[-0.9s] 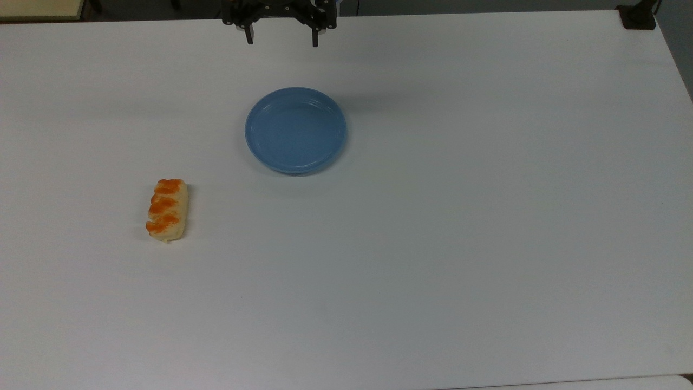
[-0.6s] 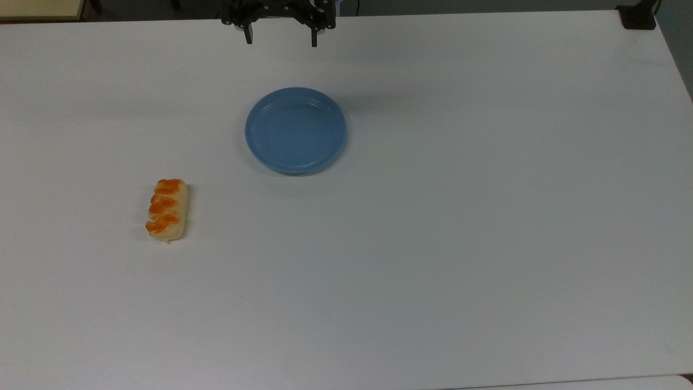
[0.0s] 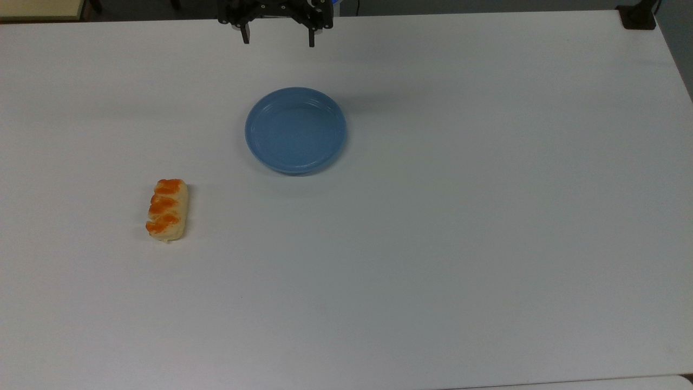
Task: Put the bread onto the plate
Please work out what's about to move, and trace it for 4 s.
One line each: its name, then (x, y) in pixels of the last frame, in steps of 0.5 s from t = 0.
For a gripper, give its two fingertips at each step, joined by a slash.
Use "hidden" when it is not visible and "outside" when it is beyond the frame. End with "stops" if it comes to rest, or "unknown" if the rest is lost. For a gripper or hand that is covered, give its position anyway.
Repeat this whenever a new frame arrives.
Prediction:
golden bread loaf: (168, 210) (168, 210) (168, 210) (166, 210) (179, 195) (258, 141) (299, 118) stops
black two-finger gripper: (246, 43)/(312, 47) (173, 129)/(236, 138) (125, 192)/(182, 200) (138, 208)/(185, 214) (165, 195)/(193, 198) (243, 142)/(271, 141) (276, 118)/(316, 117) (268, 92)/(324, 92) (263, 66)/(324, 67)

